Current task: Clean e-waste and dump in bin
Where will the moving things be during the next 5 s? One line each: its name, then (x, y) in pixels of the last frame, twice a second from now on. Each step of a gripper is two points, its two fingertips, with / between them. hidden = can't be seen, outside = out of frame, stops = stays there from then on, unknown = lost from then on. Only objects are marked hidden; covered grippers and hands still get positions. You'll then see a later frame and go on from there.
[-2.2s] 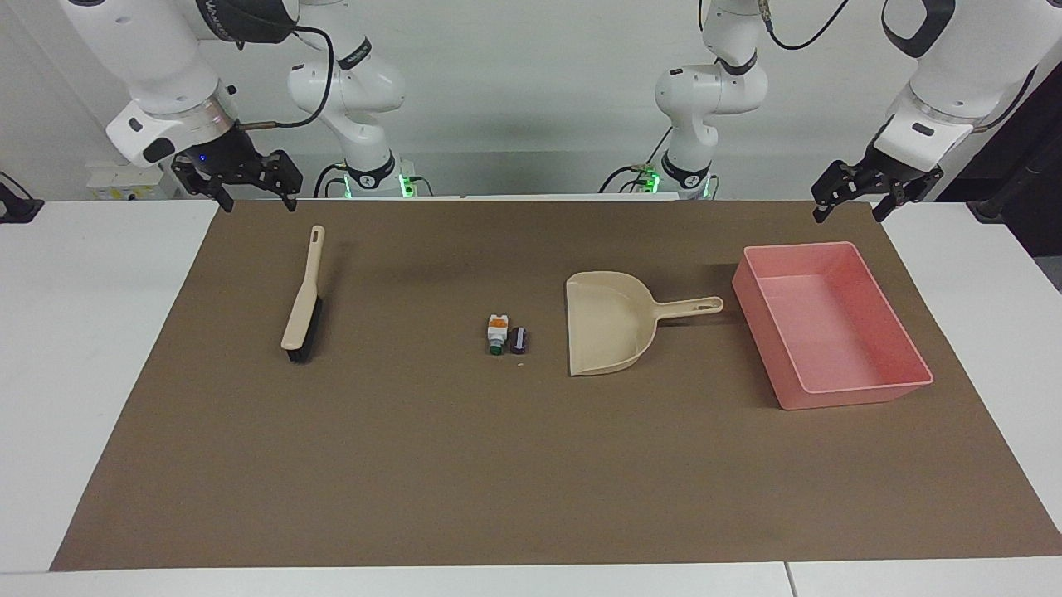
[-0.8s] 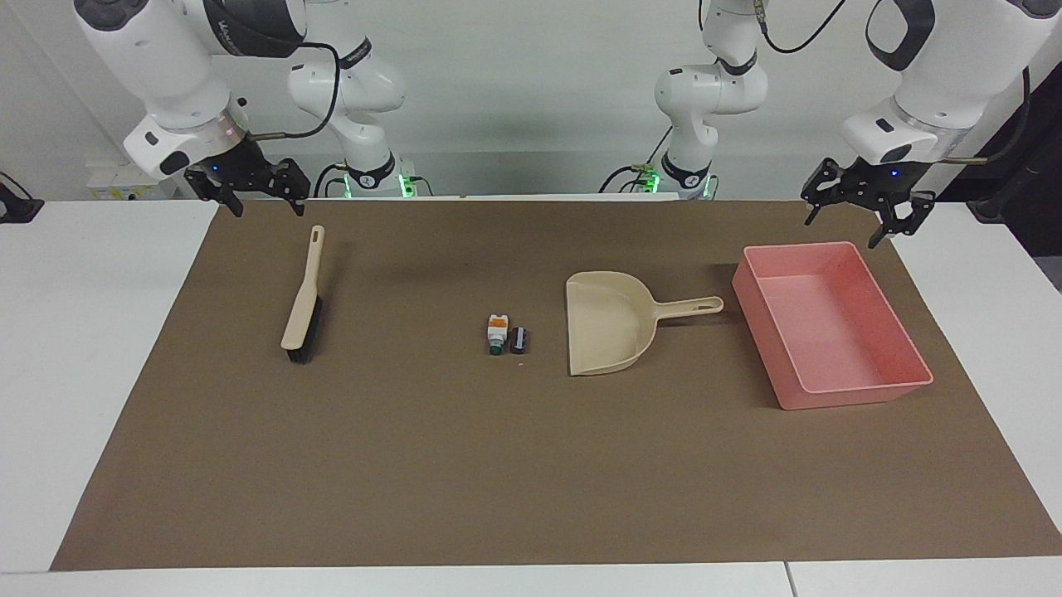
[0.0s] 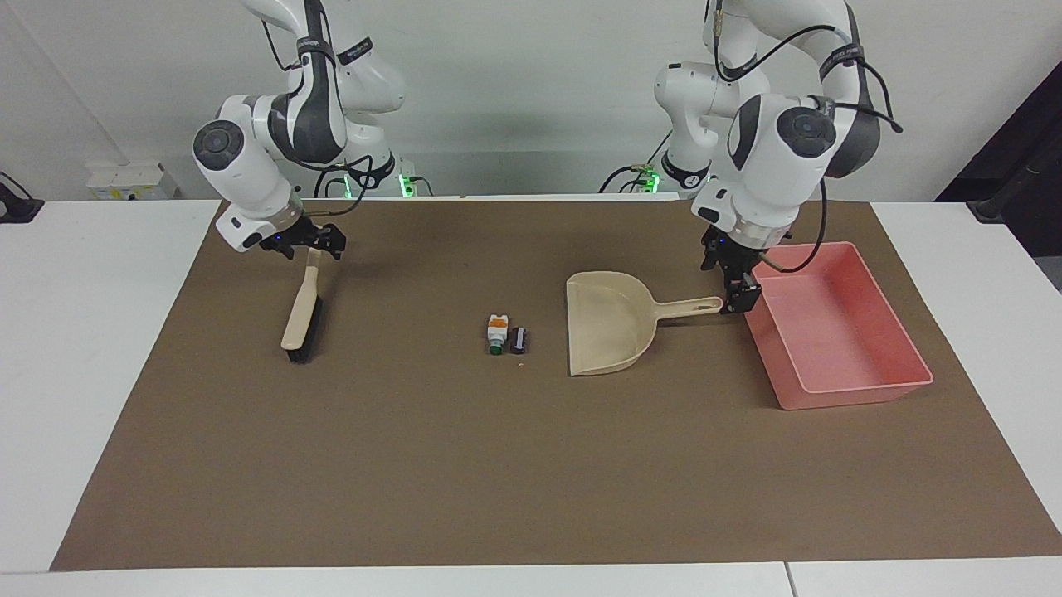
beige hand brush: (304, 303) (304, 303) (304, 303) (303, 304) (313, 304) (355, 299) (399, 291) (421, 288) (435, 295) (449, 303) (467, 306)
robot's left gripper: (707, 272)/(726, 312) (676, 290)/(688, 328) (667, 292)/(680, 327) (665, 296)/(678, 329) (667, 310)/(673, 323) (672, 306)/(677, 319) (680, 303)/(685, 317) (655, 317)/(657, 331) (654, 312)/(656, 326) stops
robot's right gripper: (293, 257)/(336, 257) (293, 260)/(333, 261) (294, 259)/(329, 259) (302, 260)/(324, 260) (310, 264)/(321, 263) (341, 251)/(353, 249) (387, 241)/(399, 240) (408, 240)/(419, 238) (428, 248)/(439, 246) (442, 258)/(454, 258) (459, 262)/(470, 261)

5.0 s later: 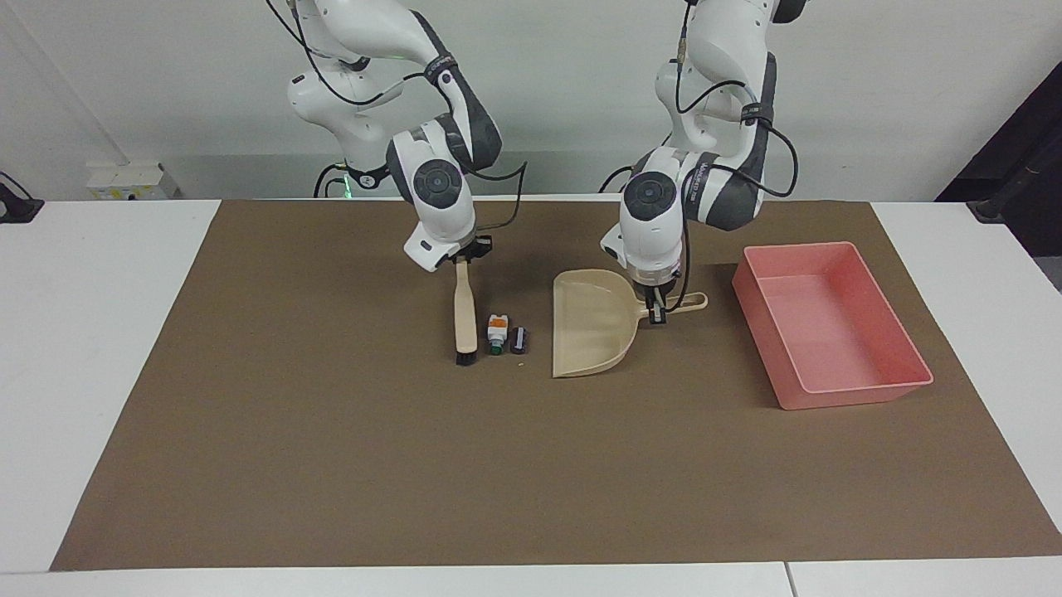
beige hand brush: (465, 305) (490, 313) (515, 312) (538, 310) (555, 305) (563, 302) (551, 303) (489, 296) (369, 300) (301, 306) (296, 309)
beige dustpan: (602, 320) (602, 320) (602, 320) (602, 320) (602, 320) (602, 320) (602, 320) (611, 320) (647, 316) (726, 303) (812, 284)
white, orange and green switch: (496, 333) (507, 335) (532, 337) (554, 335) (572, 335) (578, 335) (578, 336) (585, 338) (617, 334) (699, 324) (789, 305)
dark capacitor: (519, 340) (525, 340) (547, 345) (572, 350) (584, 351) (591, 353) (591, 353) (595, 355) (630, 350) (714, 341) (806, 320)
robot's left gripper: (654, 307)/(656, 321) (654, 306)/(656, 320) (655, 306)/(657, 320) (655, 306)/(657, 320) (654, 306)/(656, 320) (654, 306)/(656, 320) (654, 307)/(656, 321) (664, 310)/(665, 325) (699, 305)/(701, 320) (785, 289)/(789, 304) (880, 265)/(888, 279)
robot's right gripper: (457, 262)/(468, 261) (485, 270)/(496, 269) (512, 267)/(523, 267) (535, 268)/(546, 268) (553, 264)/(565, 264) (565, 259)/(576, 259) (554, 259)/(565, 260) (486, 247)/(498, 246) (372, 247)/(385, 247) (304, 258)/(316, 257) (296, 262)/(307, 261)

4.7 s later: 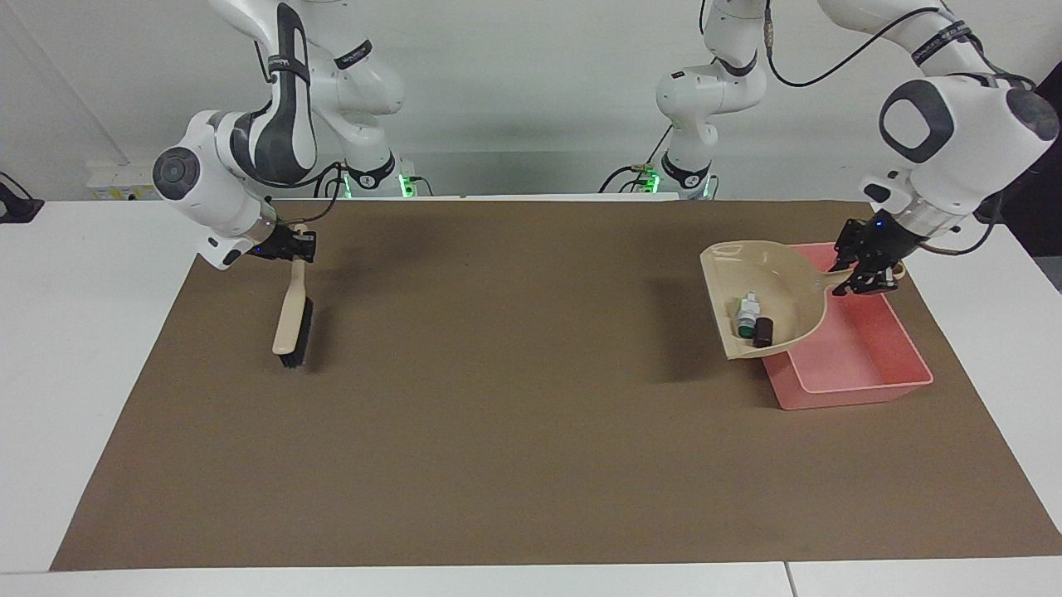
beige dustpan: (772, 294) (850, 275) (887, 272) (882, 265) (835, 266) (728, 288) (655, 314) (639, 325) (632, 329) stops
white, orange and green switch: (747, 315) (828, 295) (848, 292) hidden hidden hidden hidden hidden hidden hidden hidden
dark capacitor: (763, 332) (845, 310) (861, 310) hidden hidden hidden hidden hidden hidden hidden hidden
robot's left gripper: (834, 278)/(841, 293) (915, 251)/(924, 264) (954, 238)/(963, 252) (973, 224)/(983, 239) (917, 233)/(924, 248) (776, 268)/(779, 283) (702, 293)/(704, 307) (684, 302)/(689, 316) (680, 310)/(684, 324) (692, 278)/(718, 311) (725, 259)/(771, 275)
robot's right gripper: (298, 261)/(309, 259) (296, 263)/(308, 262) (298, 264)/(310, 263) (287, 265)/(320, 262) (275, 258)/(322, 253) (239, 250)/(294, 245) (189, 199)/(253, 196) (168, 212)/(234, 211) (189, 201)/(253, 198) stops

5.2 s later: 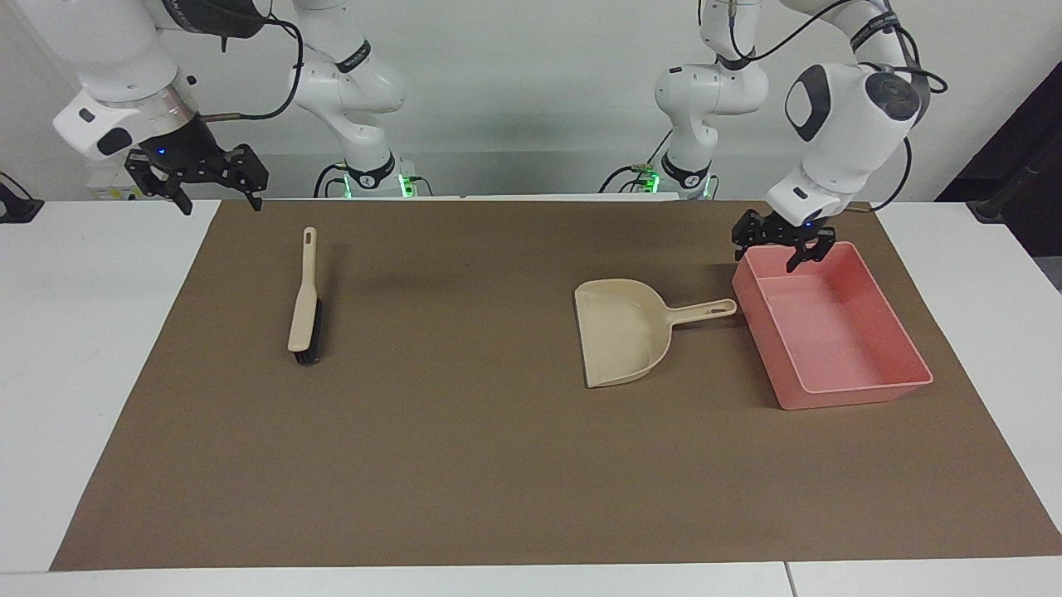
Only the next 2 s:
robot's left gripper: (743, 257)/(790, 267) (811, 222)/(866, 228) (833, 217)/(889, 219) stops

